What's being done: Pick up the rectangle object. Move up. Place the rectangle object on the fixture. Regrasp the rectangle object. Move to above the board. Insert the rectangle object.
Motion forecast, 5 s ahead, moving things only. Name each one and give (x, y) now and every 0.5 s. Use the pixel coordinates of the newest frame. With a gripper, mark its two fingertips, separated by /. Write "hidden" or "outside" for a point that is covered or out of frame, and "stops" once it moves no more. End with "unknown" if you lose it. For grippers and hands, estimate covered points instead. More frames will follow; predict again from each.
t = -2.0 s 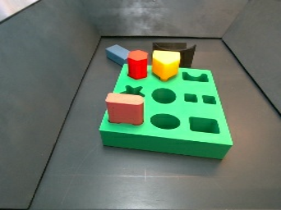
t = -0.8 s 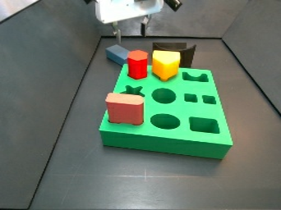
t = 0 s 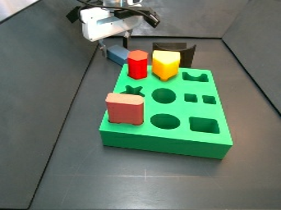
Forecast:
blue rectangular block: (122, 56) (124, 56) (124, 56) (124, 51) (124, 44) (125, 31) (124, 13) (127, 2) (135, 1) (145, 0) (155, 0)
gripper: (125, 49)/(107, 56) (122, 53)/(114, 56) (122, 53)/(114, 57) (122, 52)/(114, 55) (122, 41)/(113, 44) (122, 30)/(113, 33) (120, 12)/(111, 15) outside/(113, 1) outside outside outside/(148, 0)

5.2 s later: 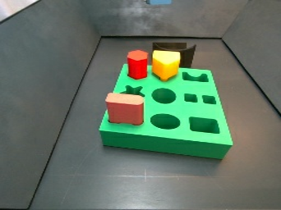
blue rectangular block: (159, 0) (166, 0) (175, 0) (175, 16) (175, 32) (175, 44) (174, 46) stops
gripper: (164, 1)/(151, 1) (172, 2)/(159, 2) (182, 3)/(169, 2) (180, 22)/(168, 22) (178, 42)/(167, 42) (178, 54)/(167, 54) (186, 49)/(162, 49) (190, 31)/(164, 31) (196, 16)/(167, 14) (202, 3)/outside (200, 2)/outside

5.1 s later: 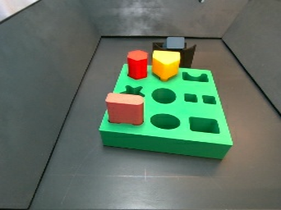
blue rectangular block: (174, 46) (174, 46) (174, 46) (174, 46) (174, 46) (174, 46) (173, 46) (173, 46) (175, 36) (179, 15) hidden
gripper: (200, 2)/outside (198, 0)/outside outside outside (192, 8)/(162, 7) (187, 30)/(160, 30) (186, 44)/(160, 44) (186, 44)/(160, 44) (182, 36)/(170, 37) (186, 12)/(173, 13) outside

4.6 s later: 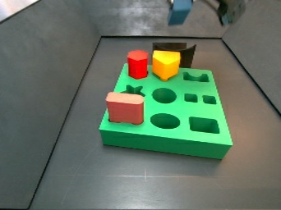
blue rectangular block: (180, 11) hidden hidden hidden hidden (142, 1) (159, 8) (185, 22) (199, 48) (213, 74) (217, 92)
gripper: (187, 6)/(174, 7) outside outside outside outside outside outside outside (224, 40)/(195, 41) (229, 63)/(202, 63) (228, 79)/(204, 80)

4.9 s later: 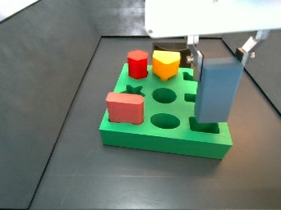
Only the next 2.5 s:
blue rectangular block: (218, 90) (214, 96) (211, 100) (212, 100) (211, 102) (209, 107)
gripper: (229, 77)/(205, 79) (225, 83)/(201, 85) (222, 87)/(199, 88) (222, 87)/(199, 88) (224, 89)/(201, 90) (220, 94)/(198, 94)

